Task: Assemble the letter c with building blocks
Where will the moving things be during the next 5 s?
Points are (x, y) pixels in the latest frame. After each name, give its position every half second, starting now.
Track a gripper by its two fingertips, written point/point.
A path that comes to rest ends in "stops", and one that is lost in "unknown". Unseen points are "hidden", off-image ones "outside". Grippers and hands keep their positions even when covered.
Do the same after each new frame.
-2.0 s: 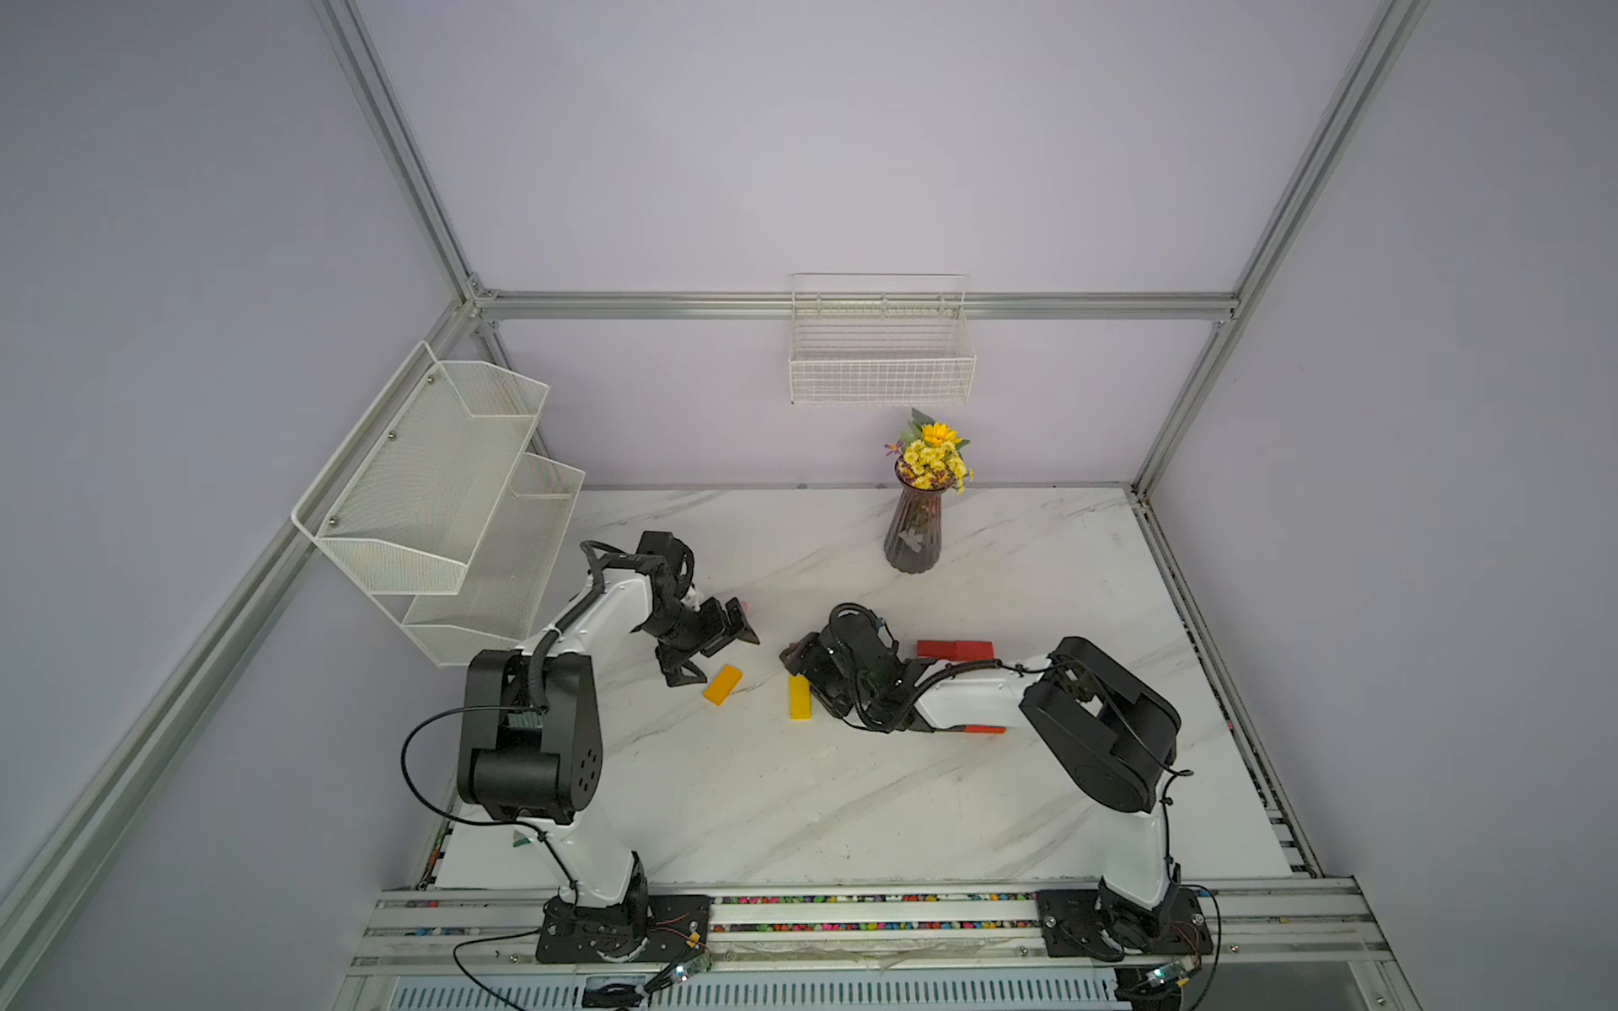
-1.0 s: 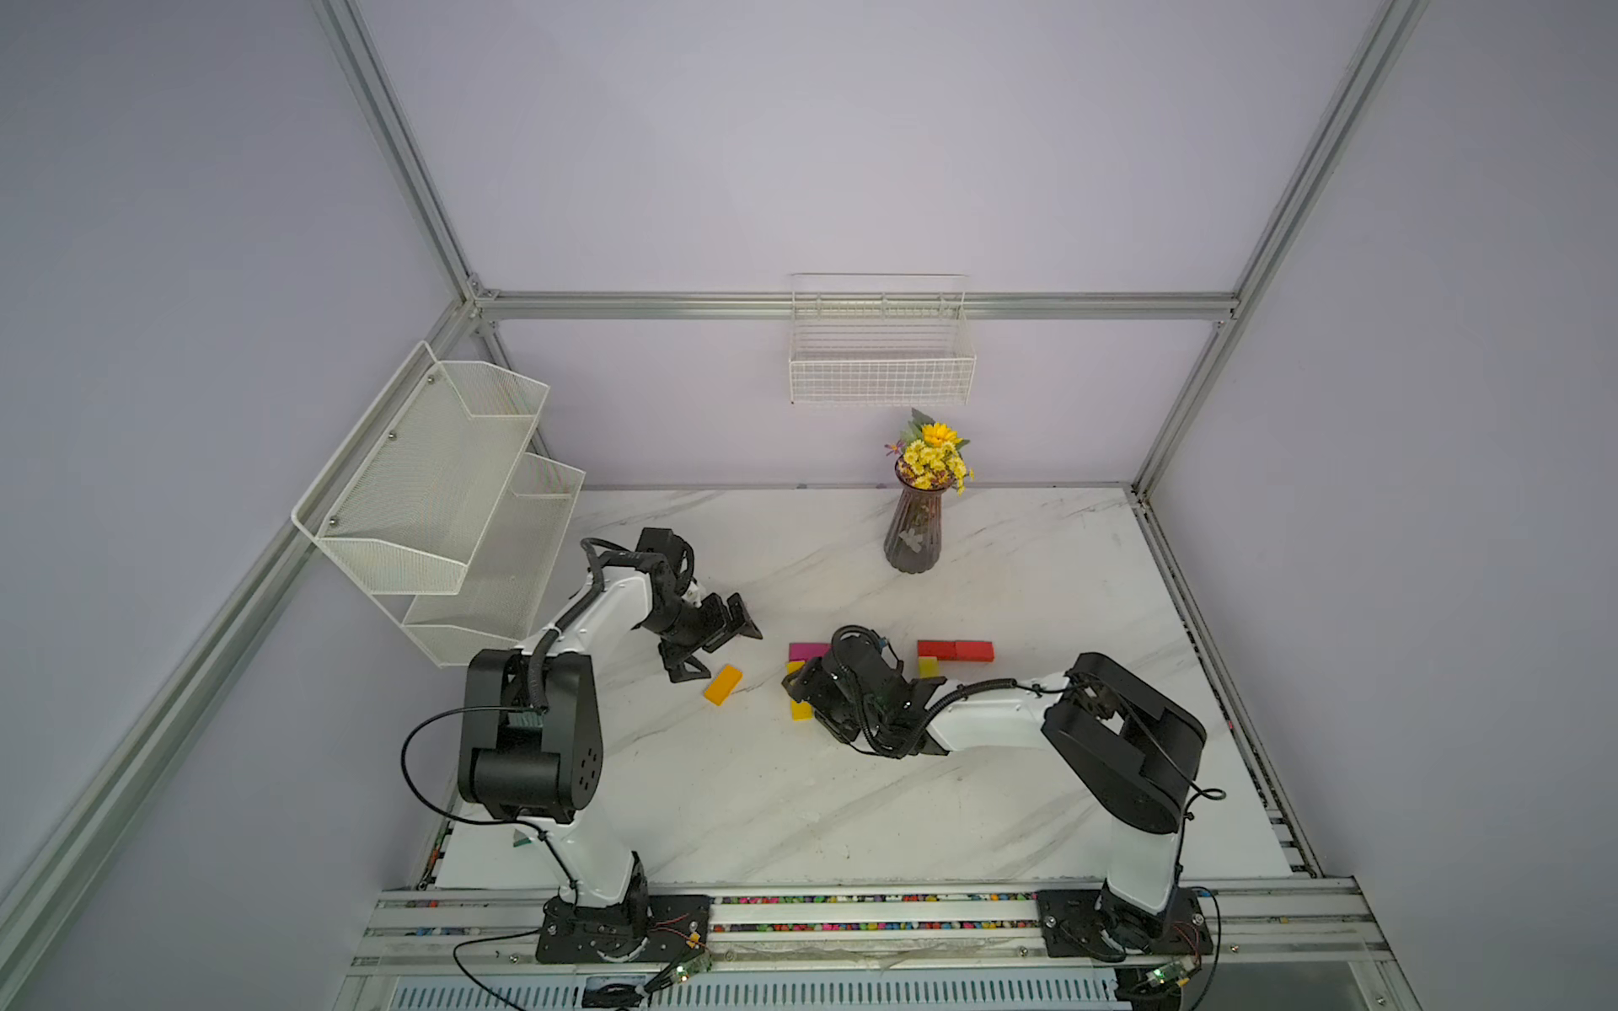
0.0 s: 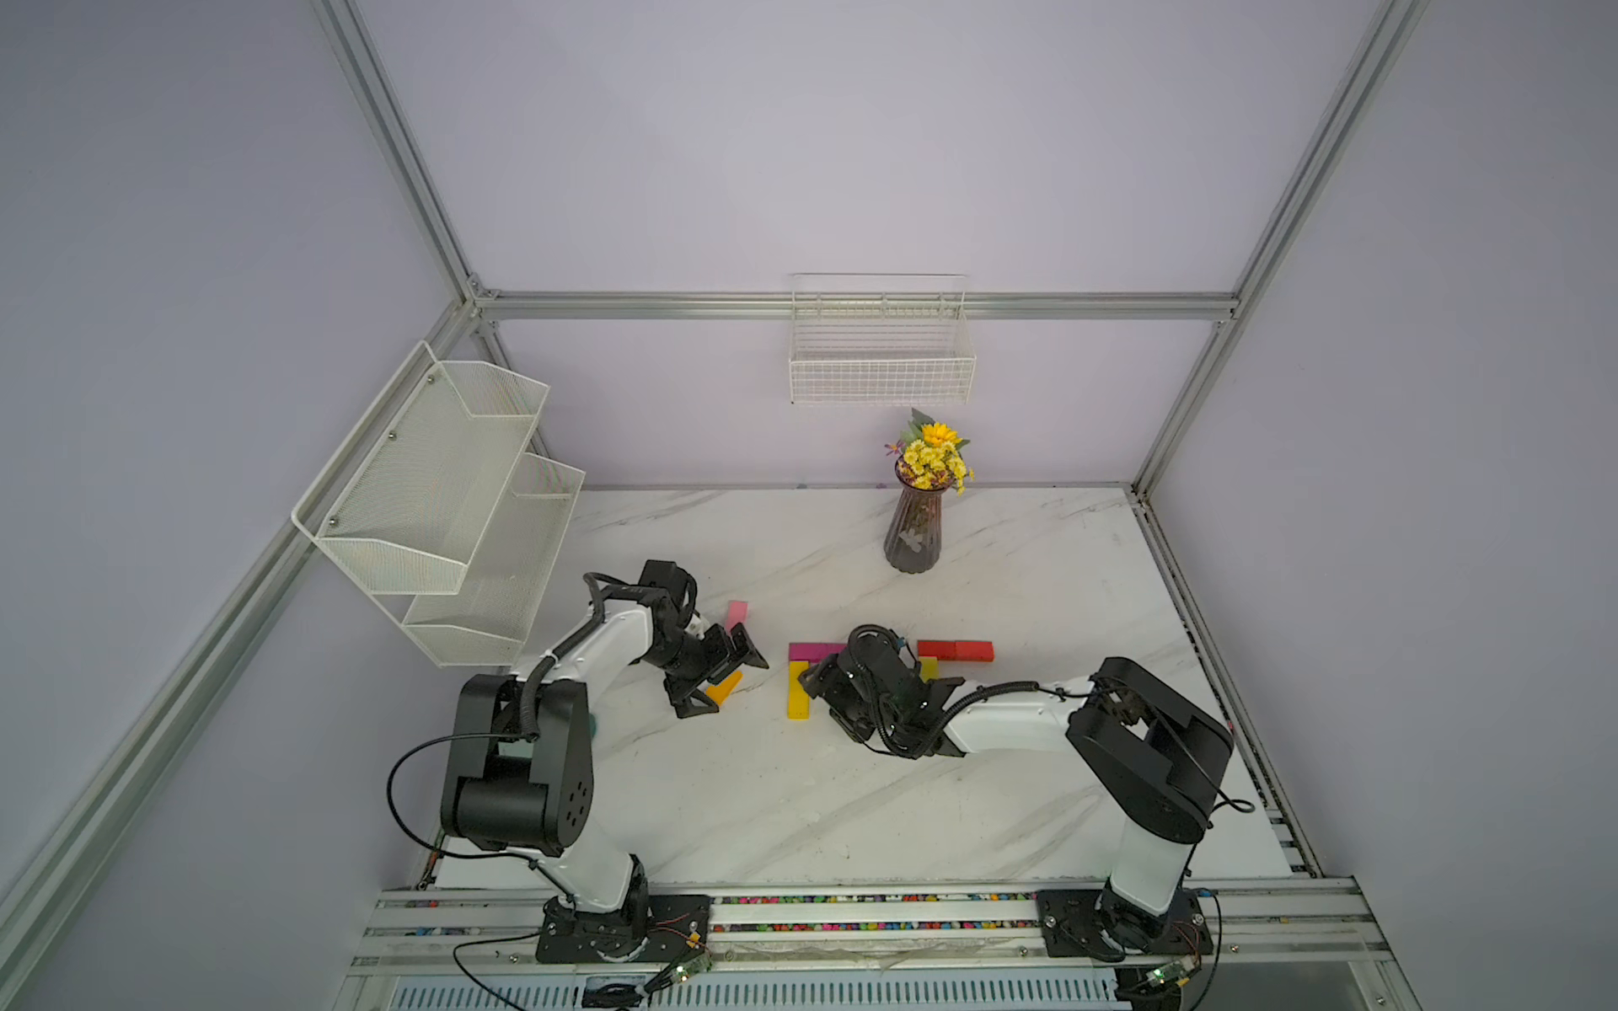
robot's left gripper: (721, 707)/(767, 667) (767, 736)/(808, 688) (792, 727)/(827, 675) (790, 733)/(819, 677) (799, 723)/(826, 669) stops
robot's right gripper: (801, 676)/(831, 707) (839, 638)/(866, 670) (852, 639)/(877, 669) (853, 638)/(878, 669) (860, 637)/(886, 668) stops

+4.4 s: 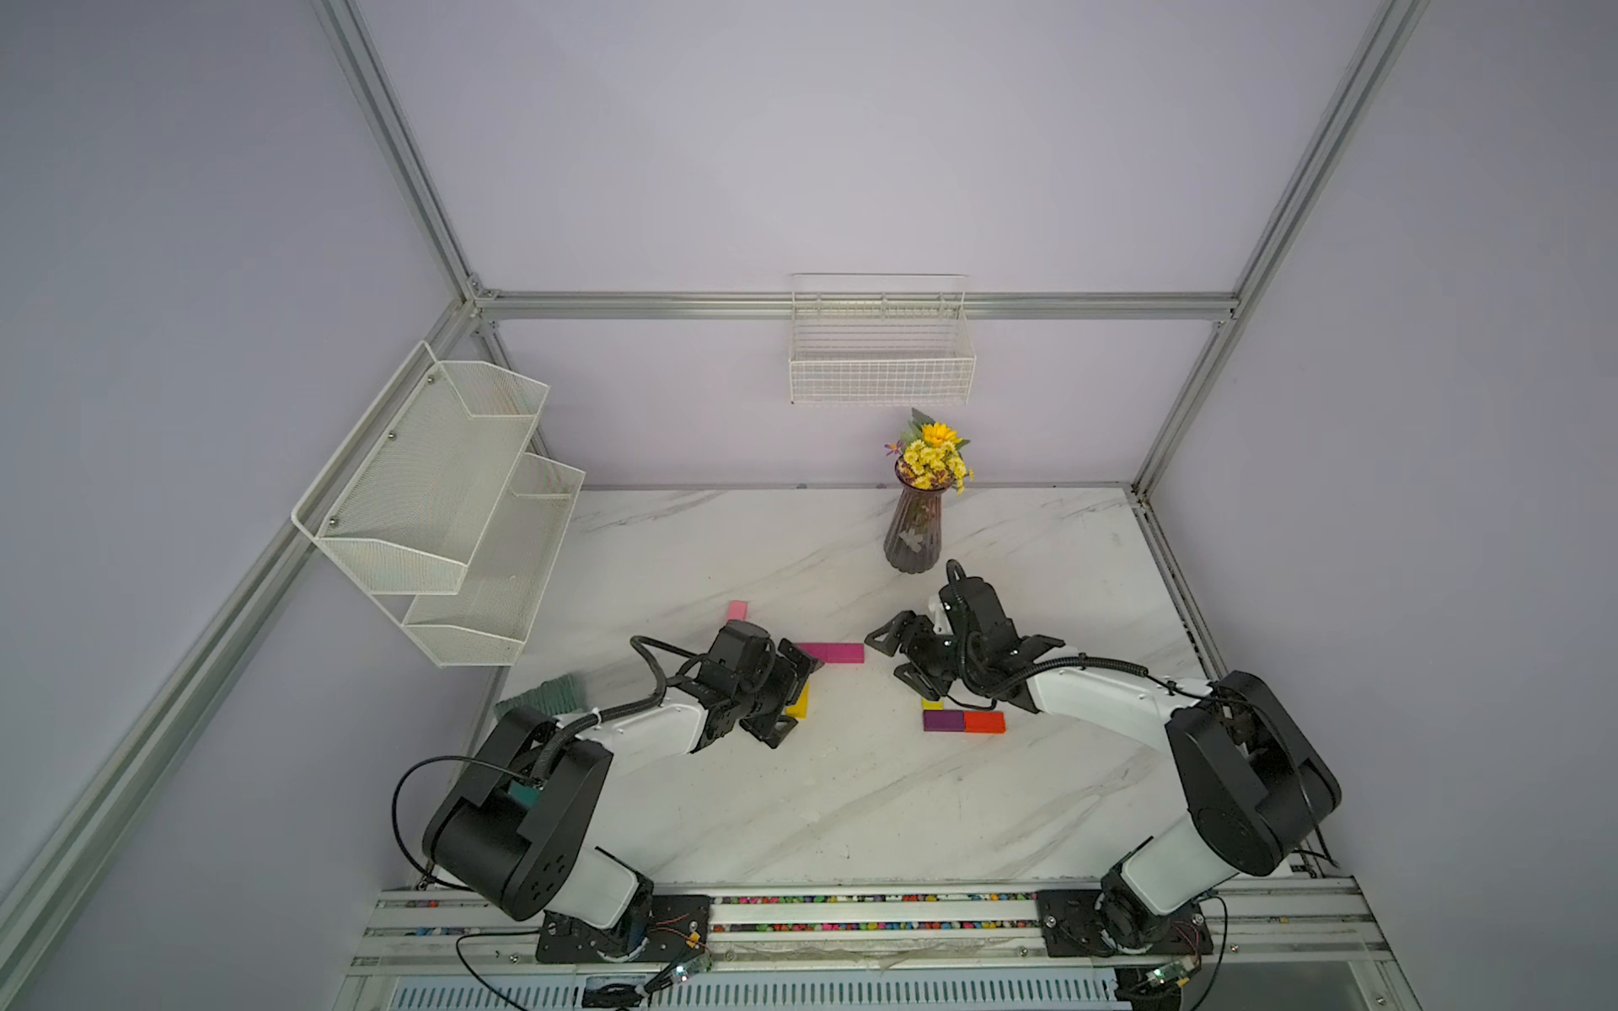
robot's left gripper: (795, 718)/(821, 664) (796, 718)/(822, 663) (776, 706)/(804, 650) (702, 684)/(737, 631) (704, 697)/(740, 645) (705, 694)/(741, 642) (705, 694)/(741, 642) (705, 694)/(741, 642) (707, 681)/(742, 630) (696, 605)/(745, 579) (713, 630)/(760, 623)
robot's right gripper: (868, 639)/(894, 671) (867, 639)/(894, 671) (840, 652)/(868, 682) (788, 678)/(818, 706) (782, 665)/(811, 693) (783, 661)/(812, 690) (784, 658)/(813, 687) (781, 655)/(809, 684) (787, 654)/(814, 683) (820, 617)/(845, 648) (867, 599)/(892, 632)

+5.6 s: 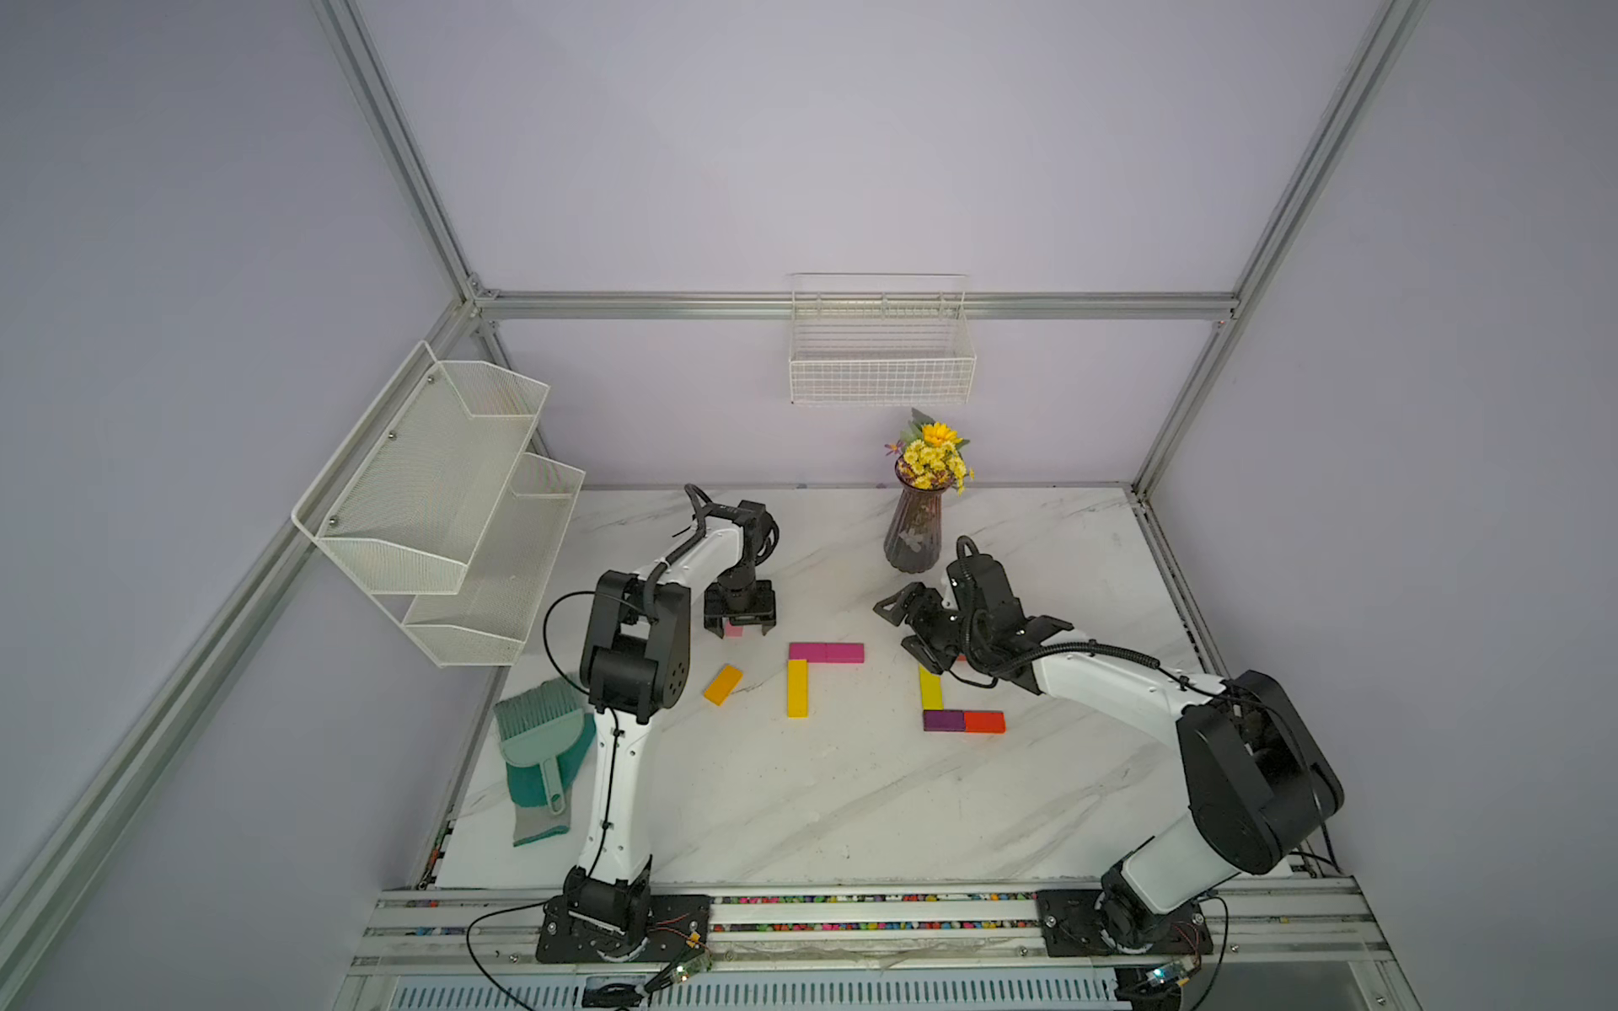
light pink block: (736, 617) hidden hidden hidden (868, 709) (862, 713) hidden hidden hidden hidden (859, 708)
robot's left gripper: (725, 635)/(764, 633) (703, 632)/(741, 628) (722, 631)/(737, 630) (847, 637)/(863, 640) (861, 721)/(877, 726) (835, 723)/(878, 736) (804, 664)/(867, 662) (733, 674)/(791, 653) (725, 679)/(782, 656) stops
robot's right gripper: (876, 607)/(902, 641) (883, 612)/(909, 647) (886, 614)/(913, 648) (908, 639)/(937, 672) (926, 650)/(958, 681) (928, 657)/(962, 685) (880, 686)/(916, 709) (823, 727)/(865, 747) (825, 717)/(867, 737) (798, 686)/(843, 699) (829, 675)/(876, 679)

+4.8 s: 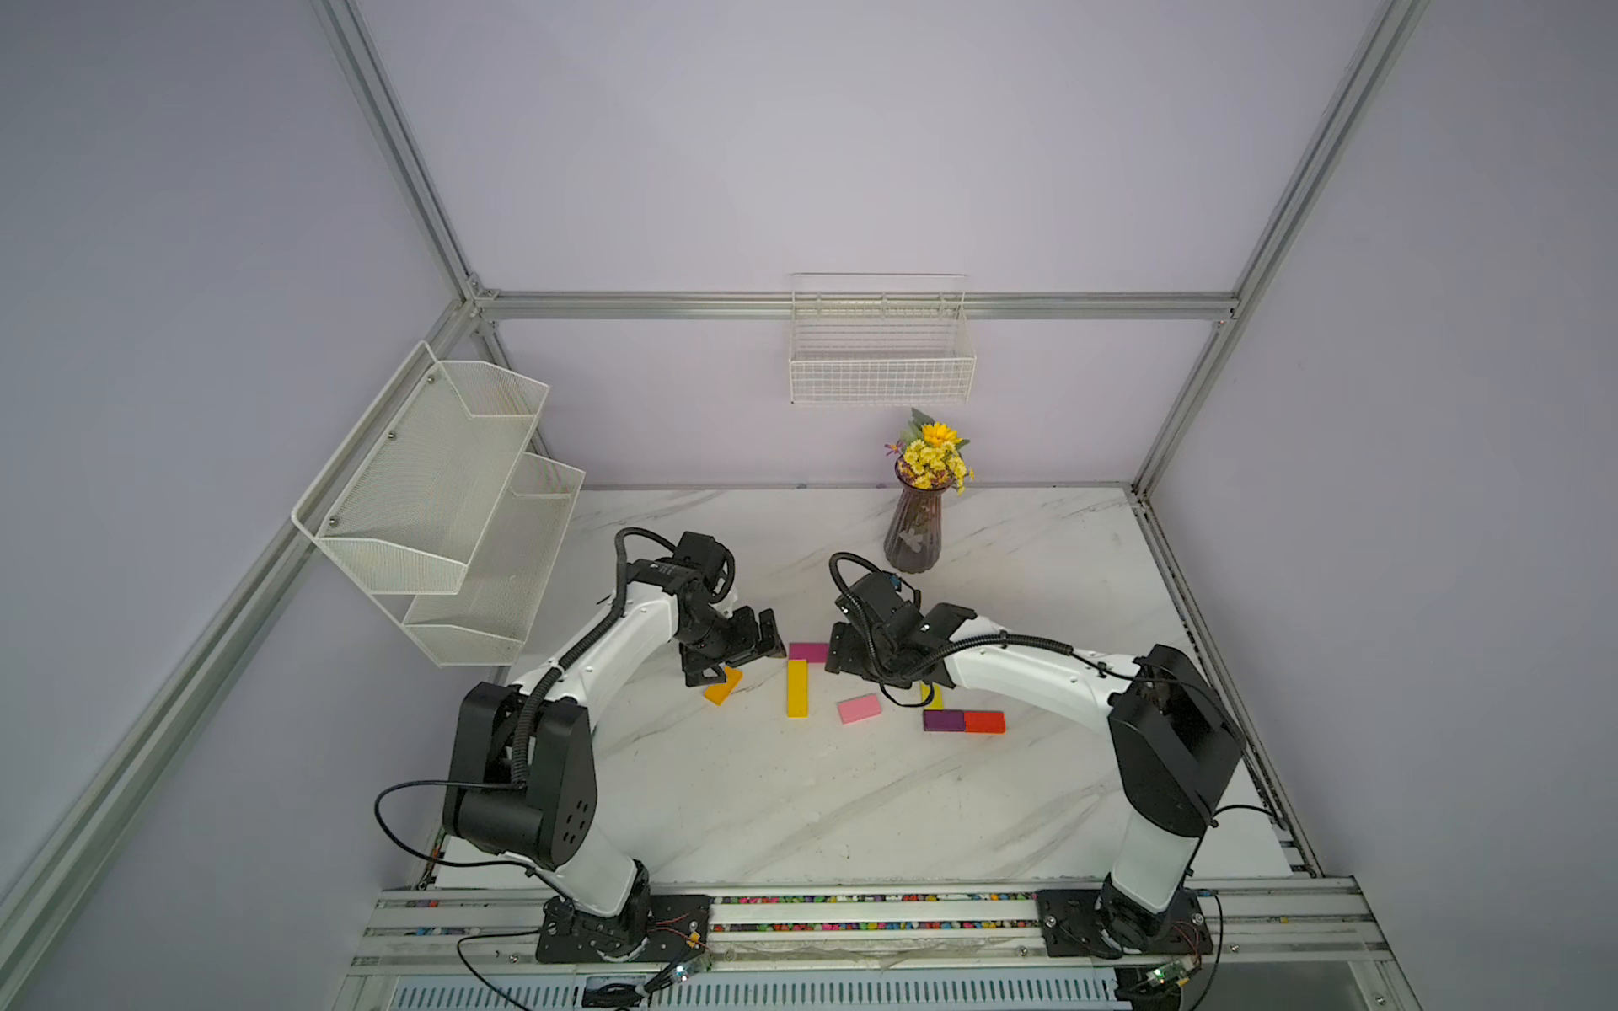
robot's right gripper: (827, 656)/(874, 667) (833, 692)/(881, 692) (831, 704)/(877, 699) (837, 713)/(881, 707) (829, 721)/(867, 715) (786, 756)/(827, 753) (788, 755)/(828, 757) (792, 744)/(832, 746) (781, 737)/(831, 739) (804, 733)/(855, 746) (782, 752)/(825, 773)

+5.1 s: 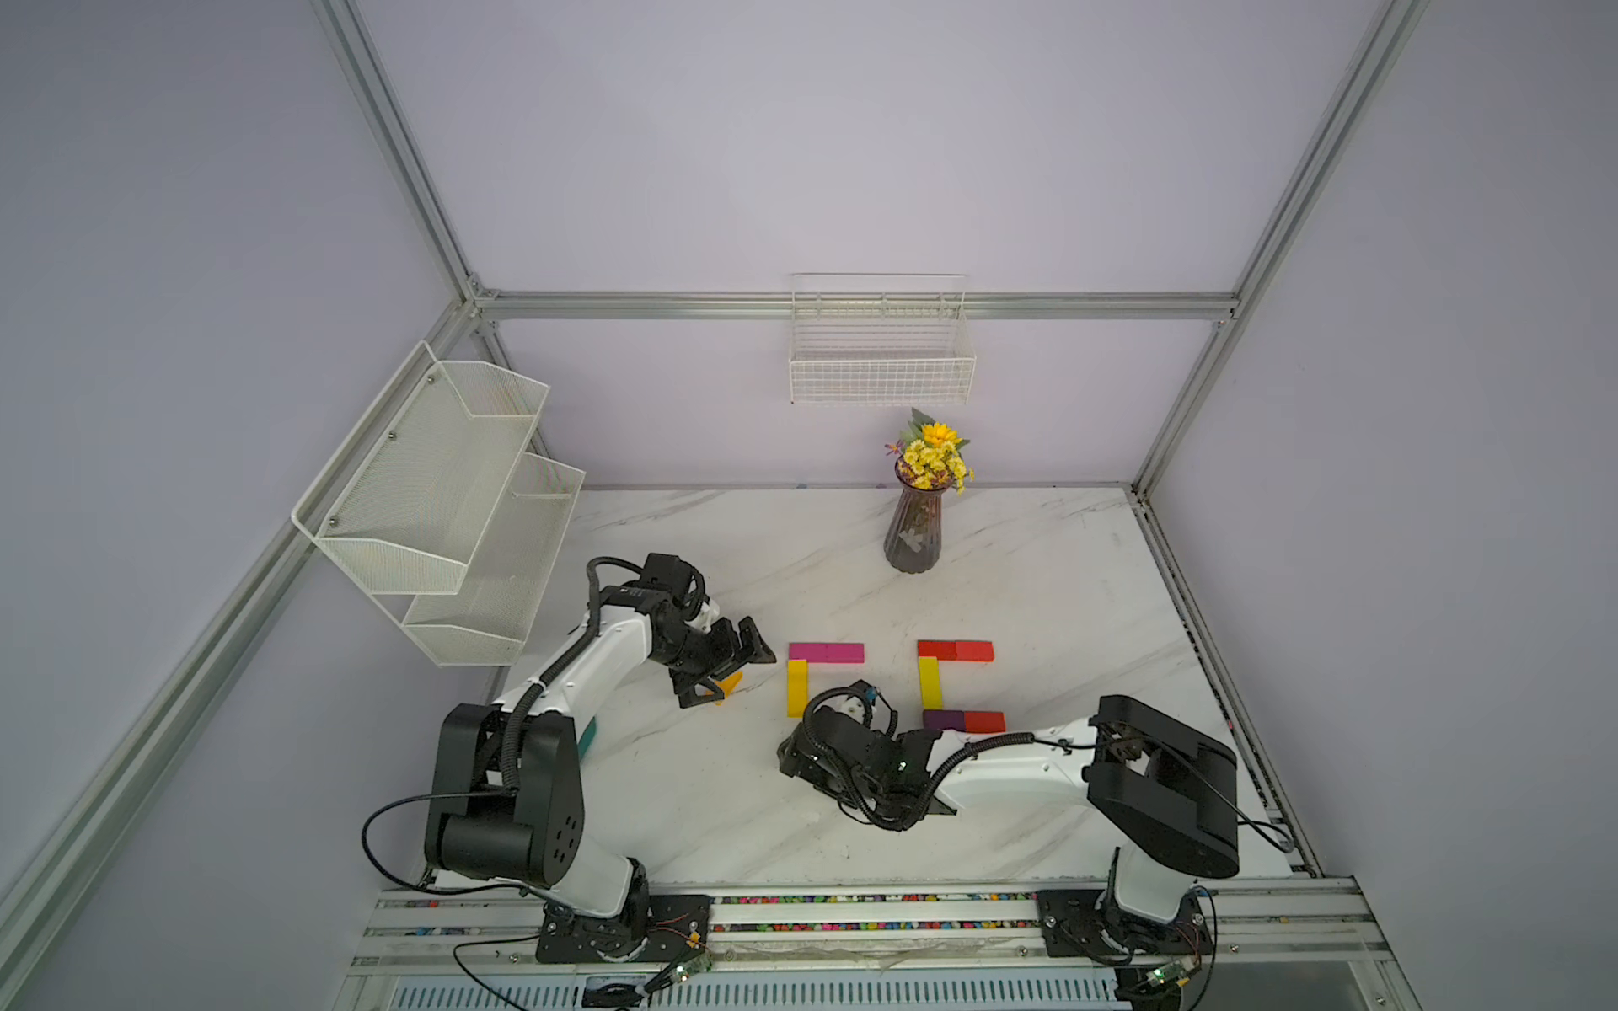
robot's right gripper: (781, 749)/(822, 772) (772, 739)/(811, 764) (773, 728)/(809, 754) (773, 725)/(809, 752) (793, 734)/(829, 761) (795, 720)/(828, 749) (799, 726)/(833, 753) (778, 720)/(812, 747) (791, 723)/(824, 750) (829, 707)/(862, 736) (804, 696)/(837, 723)

